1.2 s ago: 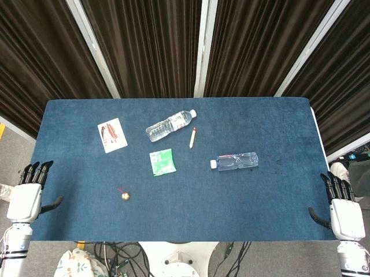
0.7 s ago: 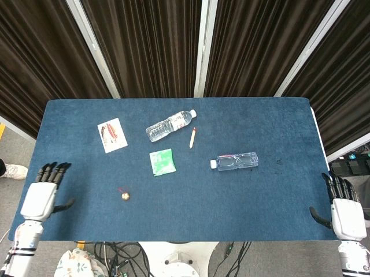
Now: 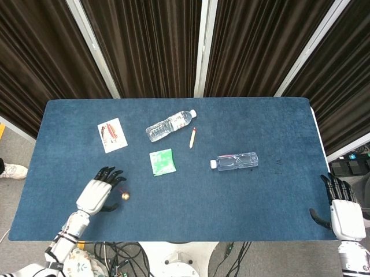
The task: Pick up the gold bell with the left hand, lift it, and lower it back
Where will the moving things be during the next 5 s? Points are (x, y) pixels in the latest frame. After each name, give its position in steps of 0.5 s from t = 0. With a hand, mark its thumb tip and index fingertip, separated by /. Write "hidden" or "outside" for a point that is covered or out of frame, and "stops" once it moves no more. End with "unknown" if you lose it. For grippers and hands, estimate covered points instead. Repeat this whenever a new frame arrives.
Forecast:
gold bell with red string: (125, 196) (125, 196) (125, 196) (125, 196) (125, 196) (125, 196) (125, 196) (126, 196) (118, 186) (106, 172) (99, 165)
left robot hand: (118, 204)/(125, 179) (120, 201)/(124, 187) (122, 199)/(124, 190) (124, 197)/(125, 192) (125, 198)/(127, 192) (124, 197)/(125, 193) (124, 197)/(125, 193) (125, 197)/(125, 193) (116, 187)/(117, 182) (103, 173)/(103, 168) (96, 167)/(95, 162)

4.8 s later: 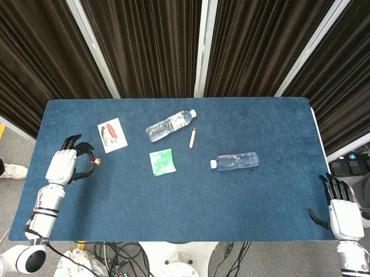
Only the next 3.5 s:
gold bell with red string: (97, 162) (101, 170) (113, 177) (106, 174) (113, 178) (117, 182) stops
left robot hand: (94, 163)/(92, 159) (99, 171)/(98, 167) (110, 178)/(110, 173) (103, 175)/(103, 170) (110, 179)/(110, 174) (115, 184)/(115, 178) stops

